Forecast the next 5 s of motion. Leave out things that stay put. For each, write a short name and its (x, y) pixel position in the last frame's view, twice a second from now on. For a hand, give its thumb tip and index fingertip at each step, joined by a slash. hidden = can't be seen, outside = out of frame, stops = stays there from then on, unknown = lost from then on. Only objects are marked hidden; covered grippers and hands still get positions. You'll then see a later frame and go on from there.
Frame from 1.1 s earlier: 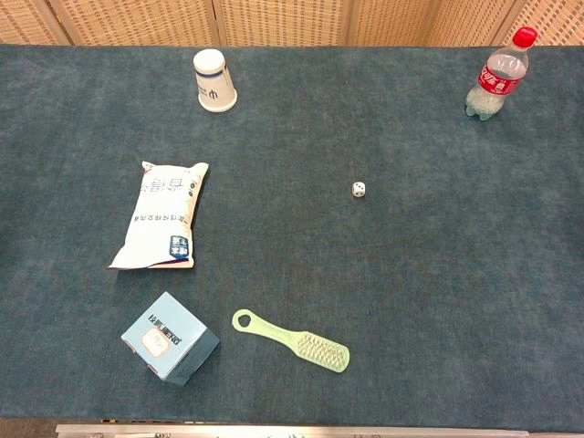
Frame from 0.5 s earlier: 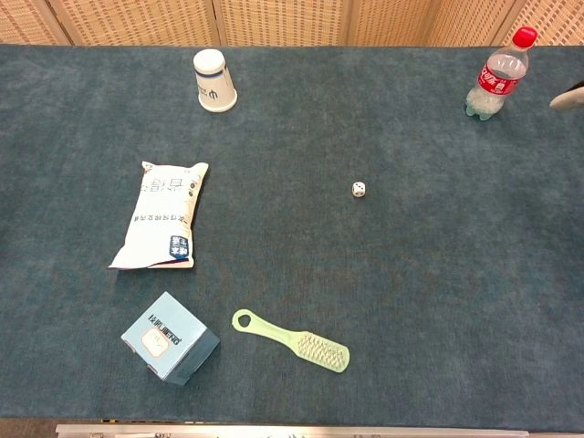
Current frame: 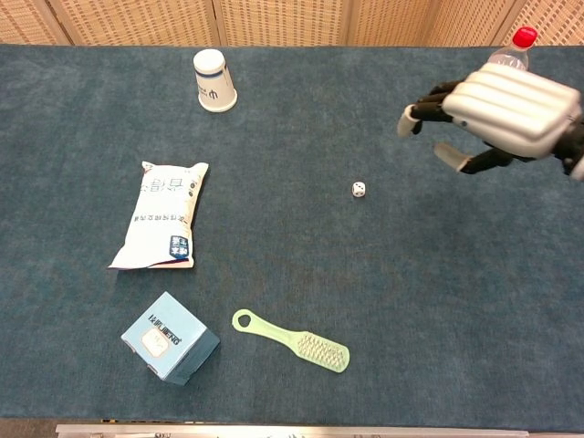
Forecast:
small white die: (359, 189) (359, 189) (359, 189) (359, 189) (359, 189) (364, 189) (374, 190) (380, 191) stops
silver robot hand: (438, 149)/(402, 131) (382, 155)/(359, 151) (375, 173)/(361, 171) (361, 187)/(349, 186) (360, 191)/(349, 189) (367, 189)/(357, 188) (381, 187)/(372, 185) (399, 183)/(390, 182) (406, 179)/(399, 179) (402, 178)/(394, 178) (394, 178)/(387, 179)

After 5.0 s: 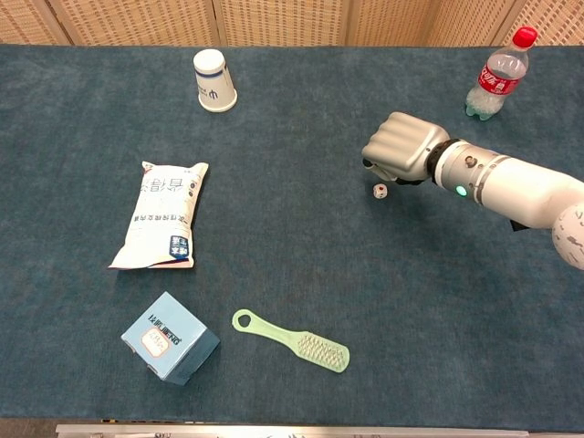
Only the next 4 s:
small white die: (380, 191) (380, 191) (379, 195) (379, 198) (378, 200) (376, 205) stops
silver robot hand: (394, 178)/(387, 179) (388, 183)/(380, 183) (388, 188)/(378, 187) (389, 191)/(380, 192) (388, 193)/(379, 194) (387, 197)/(378, 199) (418, 178)/(403, 178) (462, 151)/(437, 147) outside

